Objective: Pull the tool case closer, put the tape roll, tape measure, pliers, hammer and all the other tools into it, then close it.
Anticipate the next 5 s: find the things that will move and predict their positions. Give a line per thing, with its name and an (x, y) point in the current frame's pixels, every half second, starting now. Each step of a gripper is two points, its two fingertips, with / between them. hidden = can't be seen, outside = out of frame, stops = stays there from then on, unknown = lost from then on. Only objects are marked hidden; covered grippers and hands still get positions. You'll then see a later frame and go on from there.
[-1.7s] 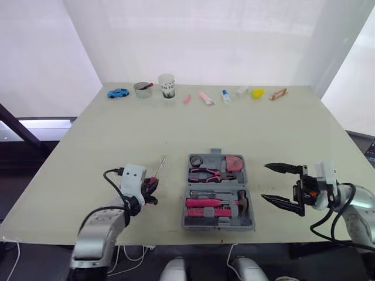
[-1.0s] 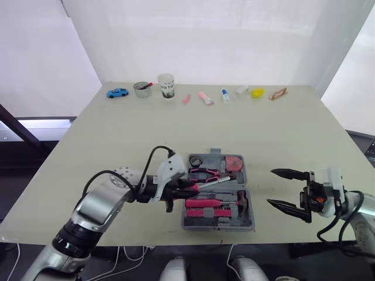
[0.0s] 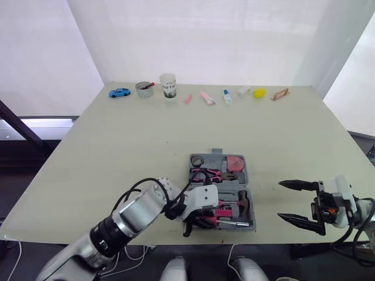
left gripper: (213, 215)/(216, 225) (217, 214)/(218, 225) (219, 214)/(221, 231) (219, 213)/(222, 231) (220, 213)/(222, 224) (220, 212)/(222, 218) (221, 213)/(222, 216) (218, 208)/(219, 210) (189, 170)/(193, 174) (129, 185)/(146, 193) (109, 201)/(129, 209)
right gripper: (278, 183)/(277, 214) (279, 185)/(278, 216) (279, 184)/(277, 215) (279, 183)/(277, 214) (279, 181)/(276, 211) (278, 179)/(276, 209) (279, 179)/(275, 208) (280, 178)/(276, 206) (295, 176)/(284, 196) (323, 189)/(306, 204) (335, 199)/(317, 210)

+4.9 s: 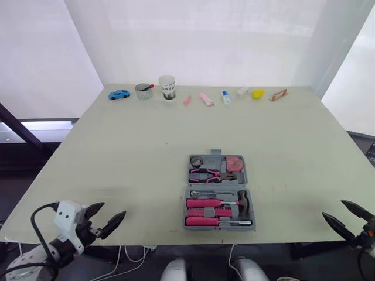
pink-handled screwdriver: (218, 222) (218, 222) (218, 222) (218, 222) (218, 222) (218, 222) (218, 222) (219, 228) (219, 233) stops
grey tool case: (218, 192) (218, 192) (218, 192) (218, 192) (218, 192) (218, 192) (217, 193) (218, 196) (219, 200) stops
left gripper: (105, 203)/(126, 211) (127, 195)/(142, 202) (150, 188)/(158, 192) (172, 181)/(173, 183) (178, 185)/(179, 187) (182, 186)/(183, 188) (189, 185)/(189, 187) (190, 189)/(190, 191) (190, 193)/(190, 195) stops
right gripper: (340, 200)/(322, 212) (312, 194)/(299, 203) (283, 188)/(276, 194) (254, 182)/(253, 184) (248, 186)/(248, 188) (244, 186)/(244, 187) (243, 186)/(243, 188) (244, 189)/(244, 191) (245, 193)/(245, 195) stops

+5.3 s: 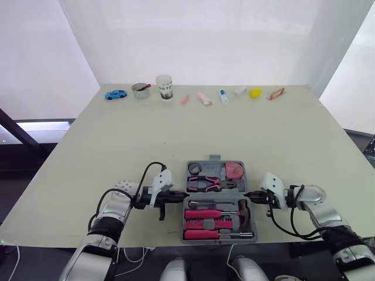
left gripper: (189, 194)/(189, 196) (189, 194)/(189, 196) (189, 194)/(189, 195) (171, 191)/(172, 194) (137, 194)/(146, 201) (126, 194)/(142, 209) (166, 189)/(175, 204) (206, 203)/(207, 206) (212, 217)/(213, 220) (213, 222)/(214, 225) (210, 223)/(211, 226)
right gripper: (244, 194)/(244, 196) (243, 193)/(243, 194) (247, 192)/(247, 194) (267, 190)/(262, 197) (301, 193)/(290, 205) (322, 195)/(306, 210) (297, 181)/(284, 194) (262, 159)/(251, 168) (244, 164)/(239, 167) (232, 168)/(230, 170) (229, 166)/(228, 168)

